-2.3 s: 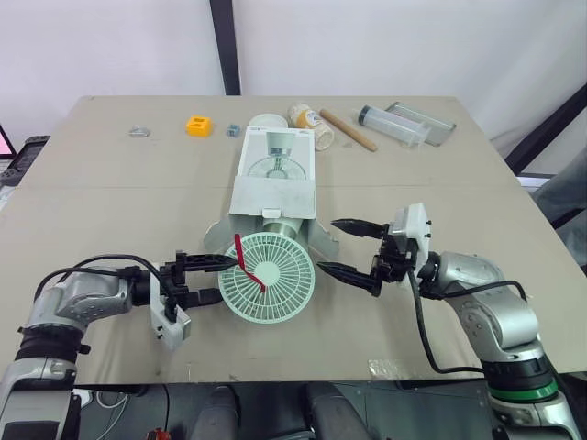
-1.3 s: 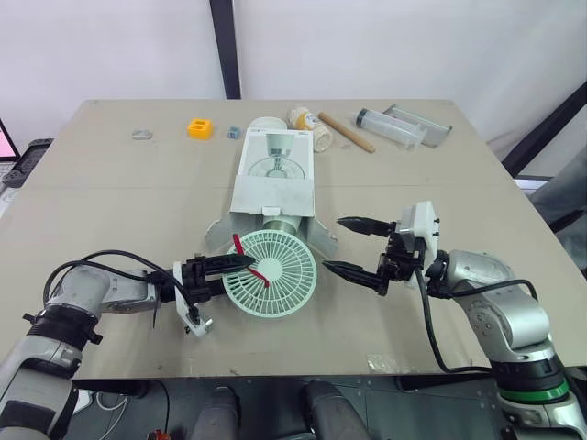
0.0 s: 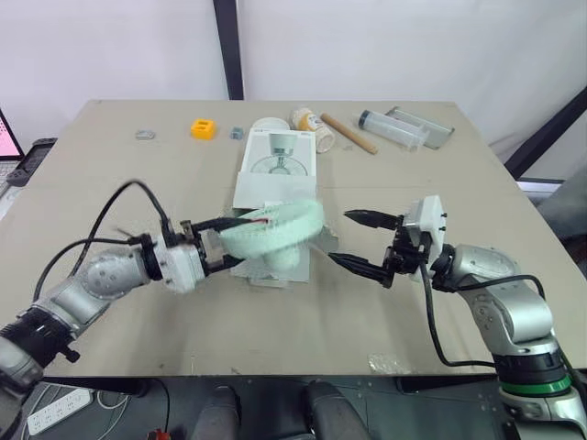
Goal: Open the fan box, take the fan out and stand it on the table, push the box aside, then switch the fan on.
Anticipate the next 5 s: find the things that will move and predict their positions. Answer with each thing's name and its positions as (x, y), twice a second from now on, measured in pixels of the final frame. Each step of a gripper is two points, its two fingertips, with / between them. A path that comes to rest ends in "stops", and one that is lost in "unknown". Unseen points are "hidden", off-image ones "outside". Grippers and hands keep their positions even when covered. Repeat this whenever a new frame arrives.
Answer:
mint green desk fan: (275, 239) (235, 232) (195, 224) (153, 210) (107, 168) (107, 159) (113, 163) stops
left gripper: (252, 221)/(255, 252) (205, 215)/(215, 240) (159, 210)/(175, 227) (112, 198)/(135, 209) (68, 163)/(96, 170) (68, 154)/(100, 164) (74, 159)/(107, 165) (87, 164)/(121, 171) (103, 169)/(140, 181) (108, 192)/(142, 203) (134, 234)/(163, 250)
right gripper: (343, 214)/(327, 255) (336, 214)/(322, 257) (329, 214)/(316, 259) (322, 213)/(311, 260) (315, 213)/(304, 260) (313, 213)/(301, 258) (313, 215)/(302, 260) (314, 216)/(302, 261) (316, 215)/(303, 260) (316, 215)/(303, 260) (322, 212)/(305, 253)

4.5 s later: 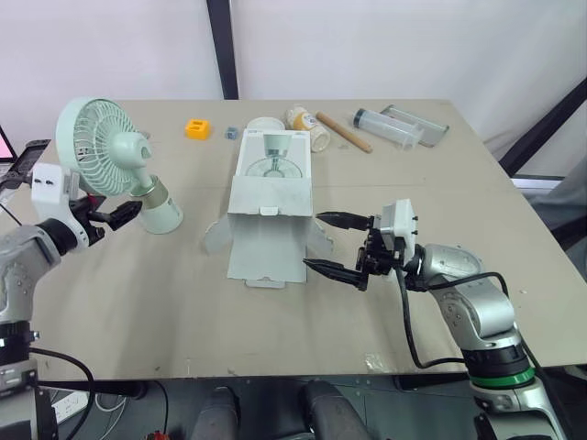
white cardboard fan box: (271, 205) (271, 205) (271, 205) (273, 206) (270, 211) (296, 221) (381, 226) (446, 226) (462, 224) (455, 212) (452, 210)
left gripper: (108, 192)/(142, 203) (134, 234)/(163, 250) (220, 233)/(241, 265) (238, 239)/(258, 274) (252, 243)/(272, 280) (255, 245)/(275, 282) (260, 246)/(279, 285) (275, 254)/(291, 296) (281, 261)/(294, 305) (286, 261)/(298, 309) (285, 257)/(299, 301)
right gripper: (316, 215)/(303, 260) (322, 212)/(305, 253) (322, 212)/(295, 240) (315, 217)/(305, 230) (311, 220)/(312, 224) (343, 229)/(343, 232) (431, 235)/(428, 238) (493, 239)/(490, 243) (503, 239)/(499, 243) (484, 229)/(475, 233) (477, 225)/(444, 231)

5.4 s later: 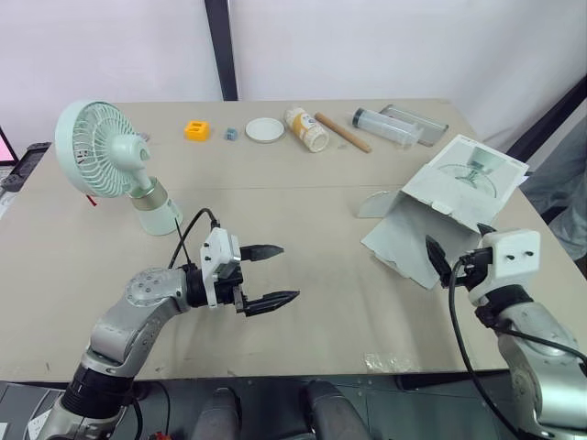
mint green desk fan: (116, 162) (116, 162) (116, 162) (116, 162) (116, 162) (116, 162) (116, 162) (123, 161) (133, 159) (208, 170) (269, 181)
left gripper: (284, 250)/(300, 292) (256, 227)/(280, 257) (204, 214)/(235, 234) (146, 203)/(184, 213) (89, 192)/(133, 193) (76, 183)/(123, 184) (76, 176)/(124, 177) (83, 170)/(126, 172) (96, 166)/(130, 168) (175, 173)/(202, 182) (236, 181)/(260, 195)
right gripper: (477, 223)/(427, 235) (368, 223)/(341, 253) (338, 221)/(317, 255) (329, 218)/(308, 253) (320, 216)/(300, 252) (317, 213)/(297, 251) (315, 211)/(297, 250) (314, 210)/(296, 249) (314, 211)/(295, 248) (312, 200)/(287, 232) (307, 194)/(282, 217)

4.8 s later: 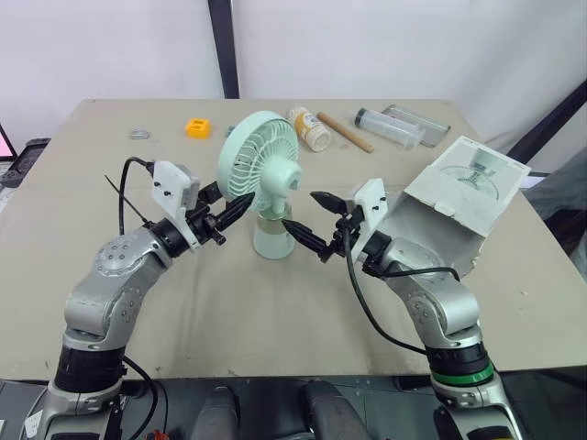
mint green desk fan: (263, 179) (277, 184) (280, 184) (281, 184) (281, 184) (281, 184) (283, 182) (285, 190) (273, 234) (271, 258) (269, 269)
left gripper: (231, 180)/(255, 192) (244, 184)/(269, 199) (248, 183)/(272, 199) (249, 182)/(273, 198) (249, 181)/(273, 197) (248, 181)/(275, 198) (226, 176)/(252, 203) (207, 210)/(228, 238) (231, 252)/(240, 279) (249, 286)/(250, 290) (254, 292)/(254, 297)
right gripper: (310, 192)/(281, 220) (304, 196)/(284, 213) (302, 195)/(281, 213) (300, 197)/(283, 210) (293, 201)/(286, 209) (293, 201)/(286, 209) (295, 200)/(287, 208) (300, 204)/(293, 216) (289, 243)/(285, 258) (286, 263)/(283, 280) (284, 271)/(283, 290)

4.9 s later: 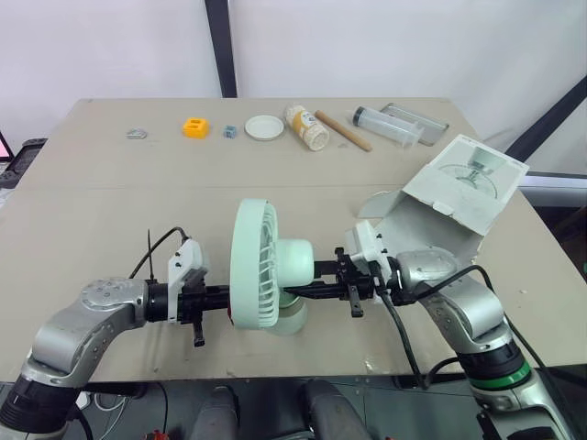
mint green desk fan: (269, 269) (269, 269) (269, 269) (269, 269) (270, 268) (272, 268) (274, 258) (275, 218) (275, 181) stops
left gripper: (252, 291)/(252, 296) (262, 299)/(262, 303) (266, 299)/(266, 304) (267, 298)/(267, 302) (264, 295)/(264, 300) (257, 289)/(257, 293) (247, 280)/(249, 286) (234, 263)/(241, 280) (229, 246)/(249, 281) (223, 227)/(249, 257) (221, 222)/(249, 250)
right gripper: (284, 271)/(283, 290) (284, 272)/(283, 290) (285, 273)/(283, 291) (285, 273)/(284, 291) (286, 273)/(285, 291) (287, 273)/(286, 291) (288, 264)/(286, 282) (288, 229)/(285, 243) (288, 192)/(285, 204) (286, 192)/(283, 204) (297, 199)/(293, 217)

